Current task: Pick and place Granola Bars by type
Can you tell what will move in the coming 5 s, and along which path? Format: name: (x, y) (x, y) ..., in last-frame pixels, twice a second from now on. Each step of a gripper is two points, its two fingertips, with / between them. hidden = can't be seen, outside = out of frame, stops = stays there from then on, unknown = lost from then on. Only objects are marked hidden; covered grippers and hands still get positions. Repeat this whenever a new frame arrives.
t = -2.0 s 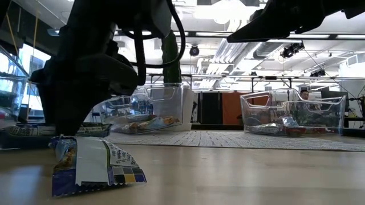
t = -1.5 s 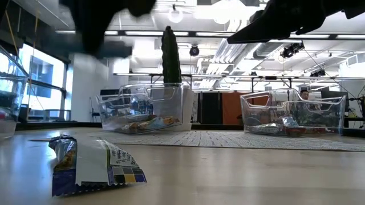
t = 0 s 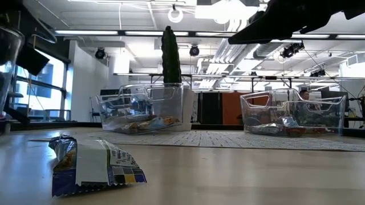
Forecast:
blue and white granola bar: (94, 165) (94, 165) (94, 165) (94, 165) (94, 165) (94, 164) (96, 159) (104, 141) (115, 68) (92, 2) hidden
clear plastic bin: (7, 73) (12, 87) (12, 90) (11, 90) (10, 89) (10, 90) (7, 102) (8, 103) (10, 89) stops
robot's left gripper: outside outside outside outside outside (125, 96)/(86, 89) (105, 144)/(62, 147) (113, 152)/(89, 156) (101, 67)/(91, 64) outside outside
robot's right gripper: (234, 39)/(229, 41) (234, 39)/(229, 41) (234, 39)/(229, 41) (234, 39)/(230, 41) (236, 44)/(232, 46) (237, 46)/(232, 48) (237, 47)/(233, 50) (238, 49)/(234, 51) stops

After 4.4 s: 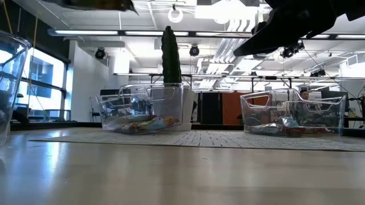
clear plastic bin: (10, 89) (10, 89) (10, 89) (10, 89) (15, 90) (32, 92) stops
robot's left gripper: (80, 3)/outside outside outside outside outside/(3, 62) (93, 41)/(103, 44) (113, 43)/(123, 46) (114, 43)/(123, 47) (113, 44)/(122, 47) (132, 19)/(140, 19) outside
robot's right gripper: (239, 50)/(235, 53) (239, 51)/(235, 53) (238, 50)/(235, 53) (239, 50)/(235, 53) (242, 44)/(235, 45) (283, 59)/(263, 58) outside outside outside outside (202, 0)/(199, 0)

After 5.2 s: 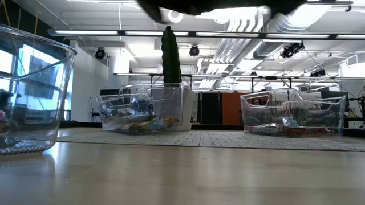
green granola bar: (149, 8) (35, 27) (19, 73) (15, 133) (15, 134) stops
robot's left gripper: outside outside outside outside outside outside (93, 13)/(82, 2) (86, 41)/(75, 34) (87, 44)/(76, 38) (81, 34)/(64, 25) (81, 36)/(64, 28)
robot's right gripper: outside (29, 5)/(32, 6) outside (16, 21)/(26, 18) outside (253, 15)/(247, 19) (294, 19)/(286, 24) (295, 30)/(287, 34) (292, 33)/(286, 37) stops

